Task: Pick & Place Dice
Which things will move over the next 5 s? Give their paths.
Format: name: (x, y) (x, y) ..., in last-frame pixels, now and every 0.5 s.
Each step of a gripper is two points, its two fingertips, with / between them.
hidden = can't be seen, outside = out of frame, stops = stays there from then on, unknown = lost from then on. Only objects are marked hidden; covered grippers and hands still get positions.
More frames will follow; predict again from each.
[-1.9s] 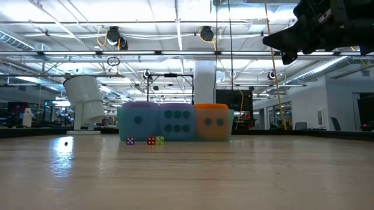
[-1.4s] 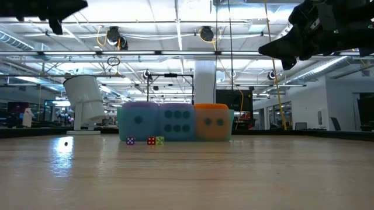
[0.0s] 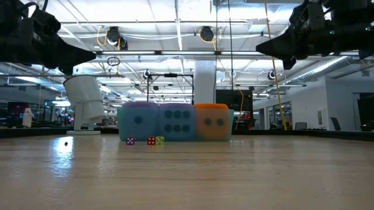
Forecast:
robot's left gripper: (94, 57)/(94, 57) (95, 59)/(94, 59) (94, 48)/(94, 47) (98, 58)/(98, 58) (98, 58)/(98, 58) (100, 67)/(100, 67) stops
robot's right gripper: (256, 48)/(256, 48) (257, 42)/(257, 42) (254, 65)/(254, 65) (249, 62)/(249, 62) (243, 67)/(243, 67) (207, 67)/(207, 68) (155, 90)/(158, 90) (156, 122)/(156, 120) (154, 134)/(156, 130) (152, 131)/(156, 128) (157, 123)/(157, 119)

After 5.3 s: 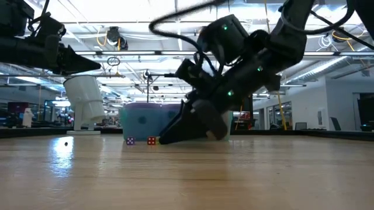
small green die: (160, 141) hidden hidden hidden (271, 42) (257, 39) hidden hidden hidden hidden hidden
robot's right gripper: (158, 143)/(159, 137) (155, 148)/(156, 144) (156, 136)/(156, 136) (179, 14)/(179, 17) (258, 16)/(257, 19) (265, 34)/(265, 37) (215, 63)/(217, 64) (195, 102)/(200, 104) (190, 100)/(197, 99) (192, 99)/(193, 100) (185, 96)/(193, 95)

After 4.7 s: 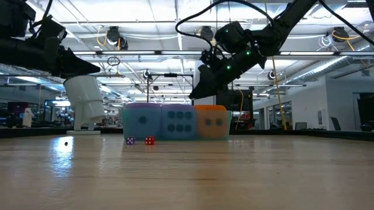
robot's left gripper: (100, 71)/(100, 70) (100, 65)/(100, 65) (123, 70)/(123, 70) (175, 67)/(175, 66) (193, 98)/(194, 98) (183, 65)/(183, 65) (135, 36)/(135, 36) (126, 53)/(126, 53) (108, 41)/(108, 41) (99, 45)/(99, 45) (104, 45)/(104, 44)
robot's right gripper: (189, 98)/(192, 98) (186, 97)/(194, 93) (188, 99)/(195, 93) (187, 99)/(194, 93) (188, 100)/(194, 93) (191, 86)/(197, 84) (236, 30)/(232, 43) (253, 49)/(252, 50) (264, 38)/(264, 38) (274, 46)/(274, 46) (279, 39)/(279, 39)

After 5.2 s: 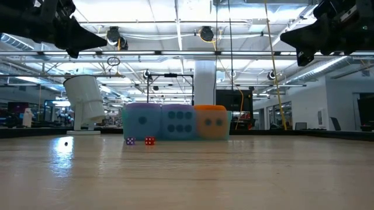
robot's left gripper: (107, 44)/(107, 44) (112, 50)/(111, 49) (116, 43)/(116, 42) (132, 98)/(128, 97) (136, 128)/(125, 130) (136, 140)/(128, 143) (134, 140)/(132, 141) (134, 110)/(134, 110) (125, 123)/(124, 123) (125, 123)/(125, 123) (145, 102)/(145, 102)

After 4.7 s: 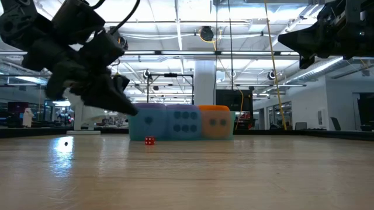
robot's left gripper: (134, 114)/(133, 114) (142, 104)/(141, 103) (142, 102)/(141, 102) (144, 98)/(143, 98) (177, 55)/(177, 54) (163, 103)/(160, 104) (158, 138)/(150, 147) (144, 149)/(135, 155) (141, 151)/(137, 154) (143, 150)/(141, 151) (147, 147)/(145, 149)
robot's right gripper: (279, 43)/(279, 43) (279, 41)/(279, 41) (279, 42)/(279, 42) (278, 44)/(278, 44) (277, 50)/(277, 50) (274, 55)/(274, 55) stops

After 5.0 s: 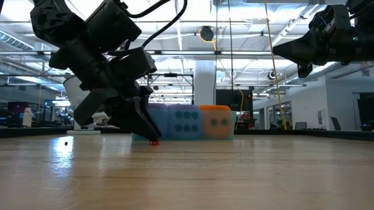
small red die: (154, 141) (155, 141) (167, 118) (178, 95) (190, 72) (194, 62) (206, 90) (210, 99) hidden hidden hidden
robot's left gripper: (147, 147)/(145, 149) (149, 145)/(147, 147) (157, 137)/(155, 138) (174, 94)/(173, 94) (190, 67)/(190, 67) (193, 59)/(194, 58) (206, 86)/(207, 85) (210, 97)/(211, 96) (203, 108)/(204, 107) (202, 109)/(206, 107) (181, 68)/(184, 61)
robot's right gripper: (274, 54)/(274, 54) (274, 54)/(274, 54) (274, 54)/(274, 54) (273, 56)/(273, 56) (273, 52)/(273, 52) (273, 50)/(273, 50) (273, 48)/(273, 48) stops

